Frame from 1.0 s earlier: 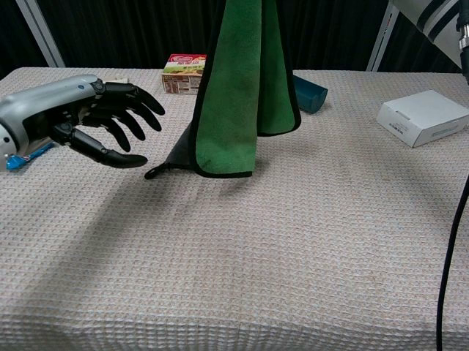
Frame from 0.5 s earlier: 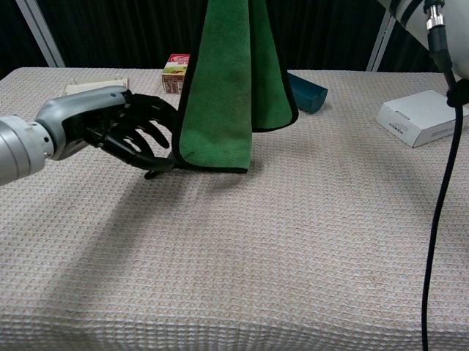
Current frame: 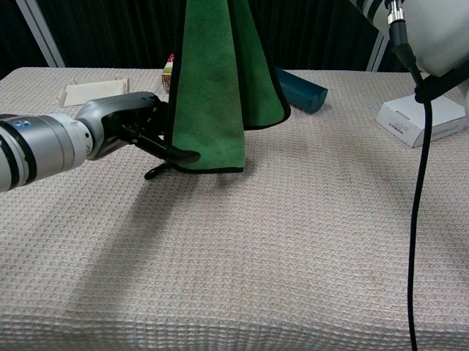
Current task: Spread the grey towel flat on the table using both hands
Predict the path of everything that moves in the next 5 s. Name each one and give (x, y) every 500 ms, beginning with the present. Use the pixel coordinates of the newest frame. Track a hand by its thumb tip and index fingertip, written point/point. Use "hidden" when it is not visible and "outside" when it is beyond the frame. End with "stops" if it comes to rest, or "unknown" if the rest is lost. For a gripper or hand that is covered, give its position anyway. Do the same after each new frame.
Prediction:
grey and green towel: (218, 78) (220, 83) (198, 35) (190, 72) (187, 128) (182, 158) (185, 176) (185, 180) stops
left robot hand: (199, 156)/(198, 140) (149, 113)/(151, 107) outside (86, 72)/(79, 61) (66, 149)/(60, 136) (57, 202)/(52, 188) (46, 236)/(73, 203) (26, 242)/(64, 190) (28, 242)/(59, 198) (65, 234)/(82, 209) (72, 226)/(79, 220)
right robot hand: outside outside outside (291, 36)/(286, 21) (292, 110)/(284, 100) (289, 161)/(281, 153) (306, 223)/(256, 169) (319, 211)/(260, 136) (337, 182)/(282, 100) (350, 172)/(301, 84) (358, 167)/(312, 77)

